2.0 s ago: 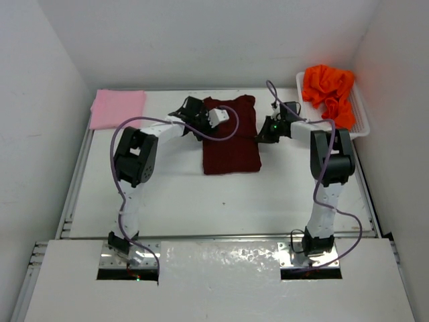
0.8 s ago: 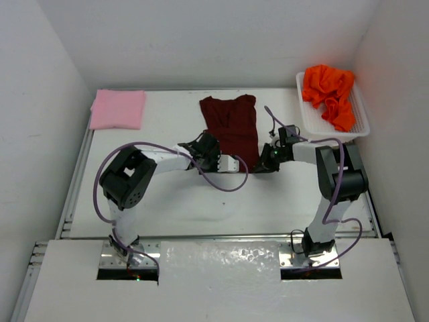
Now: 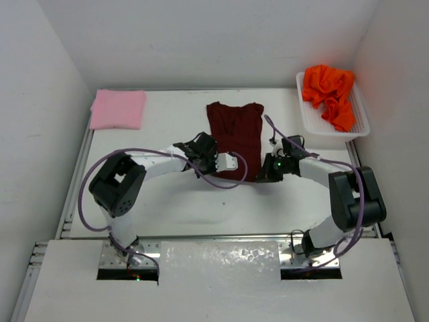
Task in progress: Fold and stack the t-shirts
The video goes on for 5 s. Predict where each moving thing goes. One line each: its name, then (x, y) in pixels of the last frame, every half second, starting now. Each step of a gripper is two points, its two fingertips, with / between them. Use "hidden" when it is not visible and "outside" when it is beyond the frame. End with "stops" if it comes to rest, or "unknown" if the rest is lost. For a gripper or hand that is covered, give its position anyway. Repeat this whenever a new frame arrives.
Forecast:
dark red t-shirt: (235, 142) (227, 165) (224, 178) (222, 178) (227, 171) (231, 165) (232, 165) (233, 164) (233, 159) (231, 157) (230, 157)
robot's left gripper: (208, 170)/(208, 172) (200, 198)/(200, 200) (197, 195)/(197, 197) (194, 160)/(195, 162) (201, 144)/(201, 145) (206, 137)/(208, 140) (198, 113)/(206, 119) (209, 150)/(215, 154) (207, 149)/(214, 152) (196, 142)/(211, 148) (194, 154)/(212, 155)
robot's right gripper: (256, 180)/(256, 180) (253, 199)/(254, 199) (254, 193)/(254, 193) (250, 167)/(250, 167) (255, 152)/(255, 152) (260, 150)/(261, 151) (270, 133)/(272, 134) (250, 158)/(250, 158) (257, 143)/(258, 143) (269, 133)/(282, 135) (253, 157)/(265, 160)

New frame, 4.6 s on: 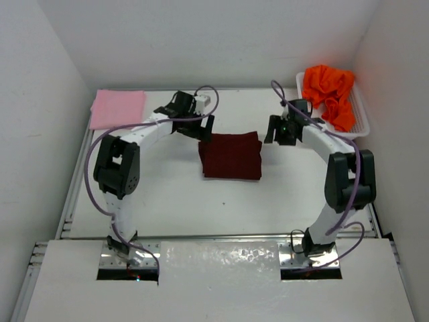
dark red t-shirt: (231, 156) (230, 157) (228, 158) (216, 147) (181, 120) (149, 105) (122, 95) (117, 98) (113, 102) stops
robot's left gripper: (194, 134)/(211, 140) (197, 154)/(215, 154) (215, 161)/(216, 161) (201, 146)/(202, 146) (158, 110)/(160, 111) (138, 96)/(140, 97) (109, 86)/(112, 87) (100, 93)/(102, 93) (73, 95)/(95, 94) (113, 106)/(129, 118) (127, 108)/(140, 121)
robot's right gripper: (266, 141)/(279, 143) (253, 158)/(264, 161) (251, 158)/(258, 160) (253, 160)/(262, 162) (257, 156)/(266, 158) (259, 158)/(269, 160) (261, 160)/(271, 161) (262, 159)/(272, 160) (261, 158)/(271, 160) (260, 159)/(269, 160) (260, 162)/(270, 163)

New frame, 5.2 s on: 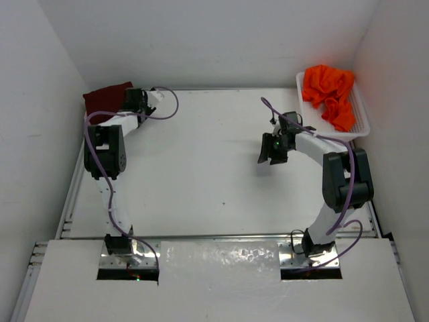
orange t-shirt: (330, 93) (330, 93) (330, 93) (330, 93) (330, 93) (328, 92) (323, 90) (318, 88) (283, 109) (244, 132) (209, 154)
robot's left gripper: (130, 108)/(138, 116) (134, 120)/(135, 121) (128, 115)/(140, 130) (128, 82)/(148, 96) (134, 65)/(157, 75) (142, 86)/(163, 95) (143, 91)/(165, 101) (143, 101)/(164, 111) (139, 83)/(163, 94) (132, 76)/(156, 86) (132, 90)/(154, 101)
robot's right gripper: (259, 162)/(270, 163) (259, 162)/(270, 163) (257, 155)/(271, 157) (308, 86)/(316, 90) (325, 86)/(339, 93) (325, 103)/(341, 110) (328, 106)/(328, 106) (320, 93)/(320, 93) (328, 41)/(329, 41) (276, 14)/(276, 14) (240, 129)/(261, 127)

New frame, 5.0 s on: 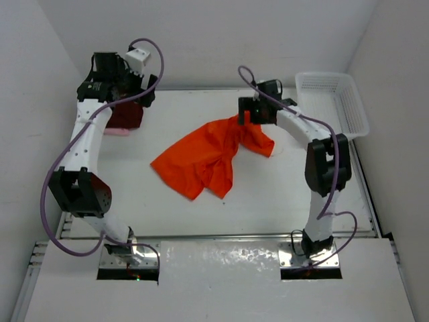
orange t-shirt: (208, 154) (210, 152) (212, 150) (183, 156) (185, 153) (199, 153) (200, 155) (200, 157) (202, 149) (152, 114) (198, 137)
robot's left gripper: (132, 86)/(155, 98) (106, 130)/(129, 133) (104, 127)/(127, 131) (87, 106)/(113, 108) (98, 70)/(124, 76) (163, 153)/(166, 160) (177, 179)/(181, 191) (183, 182)/(183, 183) (170, 142)/(170, 143) (147, 91)/(148, 91) (209, 120)/(210, 121)
robot's right gripper: (239, 122)/(260, 121) (177, 188)/(183, 173) (190, 190)/(190, 189) (129, 143)/(129, 143) (257, 94)/(258, 94) (267, 172)/(267, 172) (268, 168)/(268, 168) (272, 167)/(273, 167) (272, 149)/(272, 149) (278, 113)/(279, 113) (267, 132)/(267, 132)

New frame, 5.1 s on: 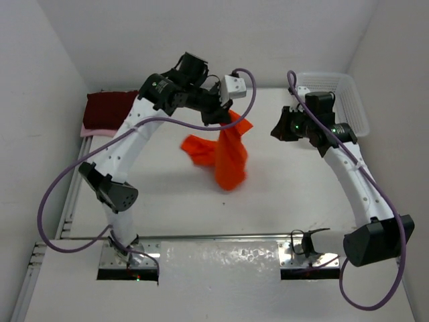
orange t-shirt: (223, 150) (244, 178) (219, 201) (219, 201) (219, 202) (219, 203) (219, 203) (216, 184) (222, 175) (225, 175) (226, 175)
robot's left gripper: (229, 120)/(230, 121) (180, 178)/(180, 180) (143, 129)/(150, 132) (181, 168)/(185, 180) (177, 169)/(180, 179) (178, 181)/(180, 191) (178, 176)/(179, 178) (190, 130)/(191, 131) (189, 117)/(195, 123) (186, 151)/(189, 160) (183, 156)/(183, 157)
robot's right gripper: (272, 132)/(273, 132) (267, 142)/(278, 139) (261, 169)/(274, 165) (275, 206)/(291, 205) (269, 213)/(284, 214) (269, 212)/(284, 214) (274, 215)/(275, 215) (273, 214)/(273, 214) (271, 209)/(277, 210) (272, 200)/(282, 201) (272, 206)/(283, 207)

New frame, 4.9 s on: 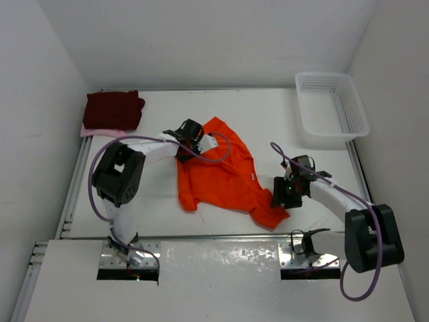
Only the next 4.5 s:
orange t-shirt: (226, 175) (225, 174) (222, 174) (218, 144) (219, 97) (225, 120) (219, 160) (218, 166) stops
robot's left gripper: (183, 156)/(184, 157) (176, 144)/(177, 145) (164, 165)/(165, 167) (167, 127)/(168, 128) (152, 46)/(153, 47) (152, 156)/(153, 158) (139, 185)/(146, 200) (140, 187)/(145, 201) (141, 197)/(141, 198) (137, 193)/(137, 194)
robot's right gripper: (272, 206)/(283, 207) (276, 210)/(292, 210) (271, 211)/(279, 212) (278, 156)/(278, 156) (295, 52)/(296, 52) (270, 178)/(272, 178) (273, 189)/(282, 190) (263, 214)/(274, 213) (262, 215)/(265, 215) (268, 201)/(268, 201)

